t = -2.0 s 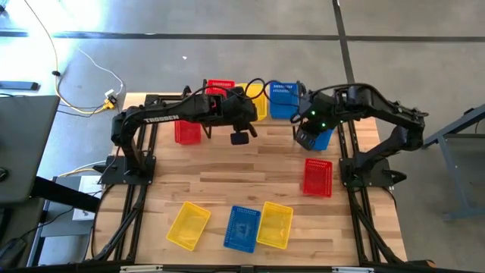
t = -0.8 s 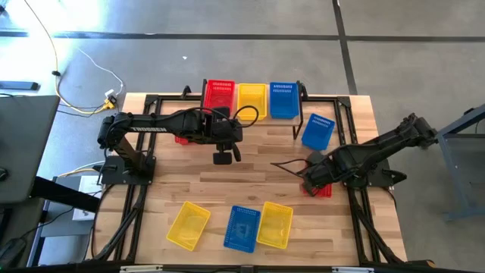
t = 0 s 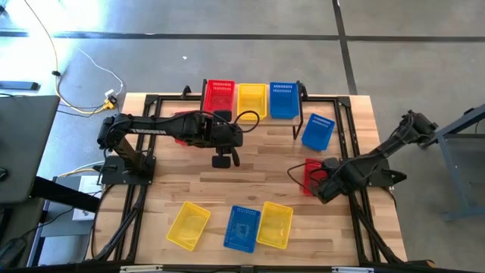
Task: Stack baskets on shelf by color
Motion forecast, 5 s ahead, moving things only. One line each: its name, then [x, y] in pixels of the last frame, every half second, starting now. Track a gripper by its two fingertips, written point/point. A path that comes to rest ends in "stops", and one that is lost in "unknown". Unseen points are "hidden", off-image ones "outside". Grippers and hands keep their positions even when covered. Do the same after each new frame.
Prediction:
red plastic basket: [318, 177] [318, 177] [313, 179] [298, 178] [284, 166] [275, 139] [269, 129] [264, 118] [259, 111] [255, 114] [255, 115]
robot's left gripper: [233, 136]/[233, 142] [234, 138]/[233, 144] [240, 144]/[239, 151] [241, 152]/[240, 158] [245, 152]/[244, 159] [255, 153]/[254, 160] [256, 144]/[256, 151] [258, 135]/[259, 141] [260, 134]/[260, 140] [256, 124]/[257, 130] [258, 129]/[258, 129]
robot's right gripper: [325, 186]/[329, 185] [329, 187]/[333, 186] [326, 183]/[326, 183] [310, 181]/[311, 181] [296, 163]/[296, 163] [289, 134]/[289, 134] [283, 115]/[283, 115] [274, 110]/[274, 110] [273, 112]/[273, 112] [270, 120]/[270, 120] [269, 123]/[269, 123]

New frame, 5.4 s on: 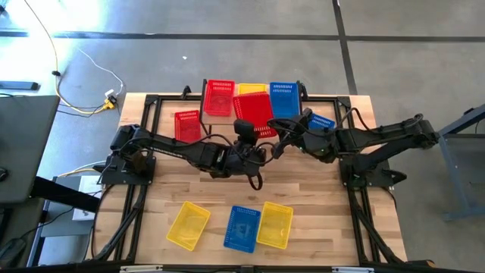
red plastic basket: [255, 116] [252, 119] [239, 103] [229, 85] [222, 77] [218, 77] [219, 85] [219, 90] stops
robot's left gripper: [259, 132]/[259, 132] [251, 136]/[251, 136] [236, 123]/[236, 123] [225, 105]/[225, 105] [217, 92]/[217, 92] [213, 94]/[213, 94] [218, 100]/[218, 100] [218, 103]/[218, 103] [220, 102]/[220, 102] stops
robot's right gripper: [269, 121]/[270, 120] [271, 122]/[275, 115] [284, 123]/[286, 116] [297, 123]/[299, 116] [300, 129]/[303, 121] stops

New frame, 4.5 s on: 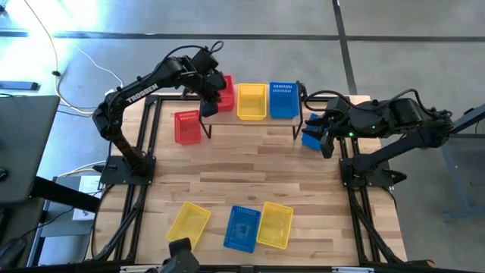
yellow plastic basket: [275, 224] [275, 224] [275, 224] [275, 224] [275, 224] [275, 224] [275, 224] [275, 224] [276, 224] [277, 222] [277, 214]
robot's left gripper: [220, 97]/[220, 101] [220, 98]/[220, 102] [217, 108]/[218, 113] [217, 119]/[216, 125] [212, 121]/[211, 126] stops
robot's right gripper: [302, 130]/[304, 124] [302, 130]/[304, 124] [293, 137]/[296, 131] [283, 171]/[286, 164] [283, 209]/[286, 202] [279, 241]/[280, 233] [279, 249]/[280, 241] [277, 249]/[279, 242] [276, 250]/[278, 242] [278, 246]/[278, 245] [279, 239]/[279, 239]

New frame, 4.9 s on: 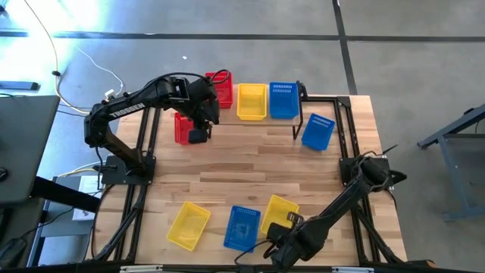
yellow plastic basket: [279, 218] [270, 198] [261, 155] [258, 113] [259, 91] [256, 85] [253, 93] [254, 96] stops
robot's left gripper: [212, 122]/[211, 127] [212, 122]/[212, 128] [213, 129]/[213, 134] [214, 134]/[214, 140] [208, 128]/[208, 134] [208, 128]/[208, 134] [208, 128]/[208, 134] [208, 128]/[208, 134] [208, 128]/[208, 134] [208, 130]/[208, 136] [209, 138]/[209, 144]
robot's right gripper: [279, 241]/[279, 240] [275, 217]/[275, 217] [268, 173]/[268, 172] [266, 134]/[266, 134] [268, 99]/[268, 99] [263, 104]/[263, 104] [261, 109]/[261, 109] [262, 111]/[262, 111] [262, 111]/[262, 109] [261, 106]/[262, 102] [259, 111]/[259, 107]

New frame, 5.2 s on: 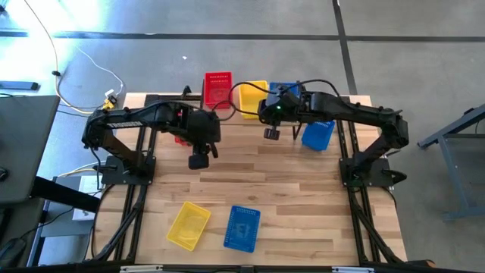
robot's left gripper: [211, 144]/[211, 150] [217, 169]/[215, 175] [214, 186]/[212, 193] [219, 189]/[219, 196] [223, 197]/[225, 203] [226, 203]/[228, 208] [225, 210]/[229, 215] [231, 213]/[236, 217] [230, 211]/[235, 214] [228, 213]/[233, 217] [227, 214]/[232, 217]
robot's right gripper: [260, 114]/[261, 109] [267, 149]/[267, 144] [271, 182]/[271, 177] [274, 197]/[274, 192] [271, 202]/[271, 196] [277, 198]/[277, 193] [281, 202]/[281, 196] [277, 196]/[278, 191] stops

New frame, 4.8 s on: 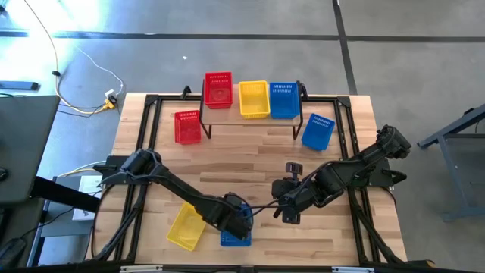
blue plastic basket: [236, 224] [236, 224] [236, 224] [238, 225] [246, 215] [254, 205] [268, 193] [280, 183] [283, 185] [286, 185] [288, 187]
robot's left gripper: [228, 215]/[233, 219] [218, 210]/[222, 213] [219, 213]/[224, 216] [223, 213]/[227, 216] [227, 211]/[227, 211] [245, 191]/[245, 191] [260, 174]/[260, 174] [275, 168]/[275, 168] [276, 168]/[276, 168] [277, 168]/[277, 168] [281, 173]/[281, 173]
robot's right gripper: [278, 197]/[278, 191] [277, 197]/[278, 192] [278, 198]/[278, 193] [278, 199]/[279, 194] [280, 206]/[280, 201] [279, 220]/[277, 214] [278, 220]/[276, 214] [279, 212]/[278, 206] [286, 207]/[287, 202] [280, 212]/[281, 203] [283, 213]/[285, 204]

